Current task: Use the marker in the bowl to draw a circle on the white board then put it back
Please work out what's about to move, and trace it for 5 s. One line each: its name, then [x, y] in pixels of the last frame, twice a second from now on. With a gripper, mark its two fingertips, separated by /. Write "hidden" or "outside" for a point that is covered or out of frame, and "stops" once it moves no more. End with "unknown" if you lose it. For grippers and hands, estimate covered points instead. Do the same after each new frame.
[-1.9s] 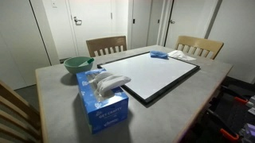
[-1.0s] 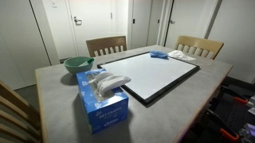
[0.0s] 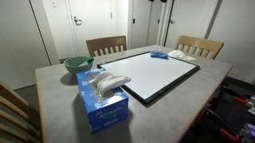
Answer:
gripper: [162, 1]/[151, 0] [159, 1]/[148, 0] [146, 16]/[139, 15] [131, 29]/[126, 29] [117, 40]/[110, 42] [107, 46]/[99, 48] [104, 45]/[95, 49] [104, 52]/[95, 56] [96, 51]/[87, 55] [91, 56]/[82, 60] [89, 60]/[80, 65]

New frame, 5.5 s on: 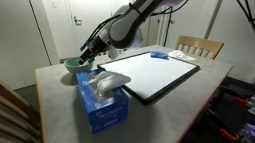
white marker with green cap: [85, 64] [85, 64] [86, 64] [86, 64] [86, 64] [85, 63] [81, 60] [84, 45] [99, 31] [115, 30] [130, 33]
gripper: [90, 59]/[81, 64] [90, 59]/[82, 63] [90, 60]/[83, 64] [89, 61]/[84, 64] [88, 62]/[85, 64] [87, 63]/[85, 65] [84, 58]/[82, 59] [88, 41]/[86, 42] [101, 26]/[99, 26] [118, 26]/[116, 27] [131, 27]/[129, 28]

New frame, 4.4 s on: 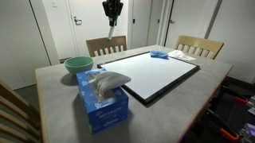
white marker with green cap: [112, 30] [128, 32] [135, 37] [138, 39] [137, 38] [138, 38] [139, 39] [143, 40] [148, 42] [150, 44] [149, 48]
gripper: [114, 25]/[112, 26] [130, 27]/[128, 28] [137, 32]/[135, 33] [140, 39]/[138, 39] [139, 36]/[137, 37] [139, 36]/[137, 37] [138, 36]/[136, 37] [150, 39]/[148, 40] [150, 41]/[148, 41] [152, 42]/[149, 42] [150, 46]/[148, 46]

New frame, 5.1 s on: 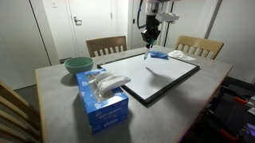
white marker with green cap: [149, 49] [144, 48] [141, 48] [142, 50] [142, 52] [143, 54] [143, 55] stops
gripper: [150, 47]/[148, 48] [145, 47]/[143, 47] [143, 47]/[141, 47] [143, 49]/[141, 49] [143, 50]/[141, 51] [144, 53]/[142, 53] [144, 54]/[142, 54] [144, 55]/[142, 55] stops

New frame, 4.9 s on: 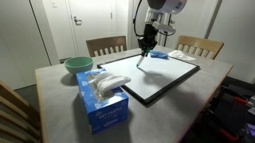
white marker with green cap: [143, 57] [144, 57] [145, 58] [147, 59] [149, 59] [151, 59] [152, 59] [154, 59] [155, 59] [158, 58] [159, 58]
gripper: [145, 56]/[143, 56] [146, 57]/[144, 57] [148, 58]/[145, 58] [150, 58]/[147, 58] [151, 58]/[149, 58] [154, 58]/[151, 58] [155, 58]/[153, 58] [157, 58]/[154, 58] [158, 57]/[156, 57] [160, 57]/[158, 57] [162, 56]/[160, 56]

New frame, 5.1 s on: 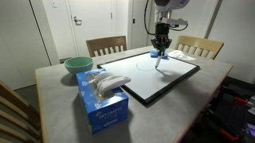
white marker with green cap: [160, 58] [160, 57] [161, 56] [161, 56] [159, 54] [157, 53] [154, 52] [151, 52] [149, 52] [147, 52] [145, 53]
gripper: [162, 56]/[160, 56] [163, 55]/[161, 56] [163, 55]/[161, 55] [163, 54]/[161, 55] [162, 54]/[160, 54] [159, 52]/[157, 53] [156, 51]/[154, 52] [154, 51]/[152, 51] [151, 51]/[149, 52] [150, 51]/[148, 52] [147, 51]/[145, 52]

